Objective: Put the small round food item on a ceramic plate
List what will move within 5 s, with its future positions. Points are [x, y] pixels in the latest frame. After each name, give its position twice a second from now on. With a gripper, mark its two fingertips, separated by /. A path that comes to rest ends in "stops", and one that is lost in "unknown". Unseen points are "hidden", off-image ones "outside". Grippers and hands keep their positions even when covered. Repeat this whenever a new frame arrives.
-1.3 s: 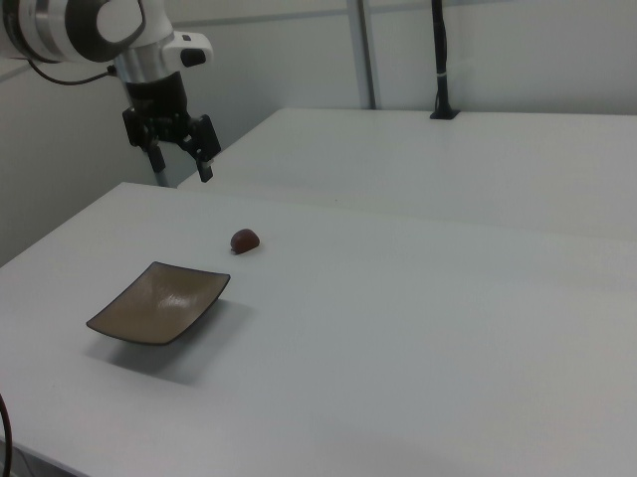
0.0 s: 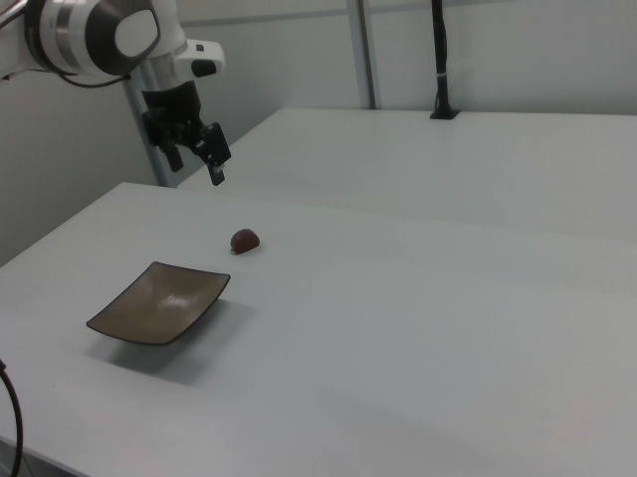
small dark red round food item: [245, 241] [245, 241] [245, 241] [245, 241] [245, 241] [245, 241] [245, 241] [245, 241] [244, 240] [245, 225] [246, 202]
gripper: [218, 182]/[181, 170] [234, 180]/[211, 160] [241, 195]/[228, 170] [243, 216]/[230, 191] [241, 237]/[228, 215] [249, 243]/[236, 221] [249, 248]/[235, 228] [248, 249]/[235, 232] [248, 247]/[240, 237] [247, 239]/[244, 235] [250, 207]/[247, 203]

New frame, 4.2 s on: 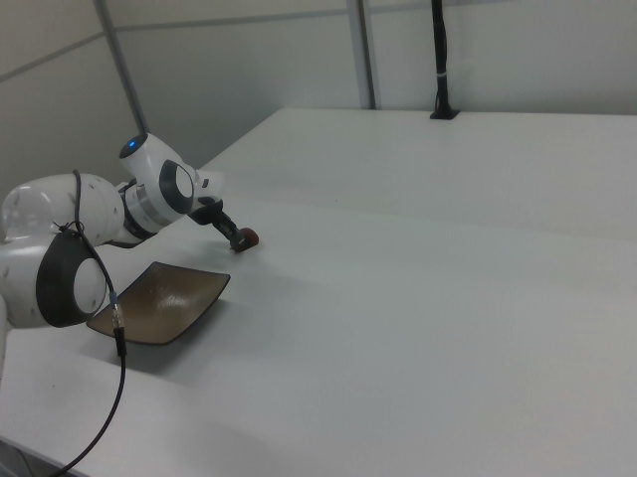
small dark red round food item: [244, 240] [245, 217] [247, 195] [222, 190] [200, 215] [181, 245] [162, 276] [162, 290] [163, 299] stops
gripper: [247, 244]/[243, 239] [248, 231]/[245, 228] [250, 199]/[247, 194] [226, 192]/[221, 188] [198, 214]/[189, 212] [179, 247]/[170, 245] [166, 280]/[158, 278] [166, 292]/[158, 289] [167, 301]/[159, 298] [173, 303]/[153, 297] [176, 282]/[141, 271]

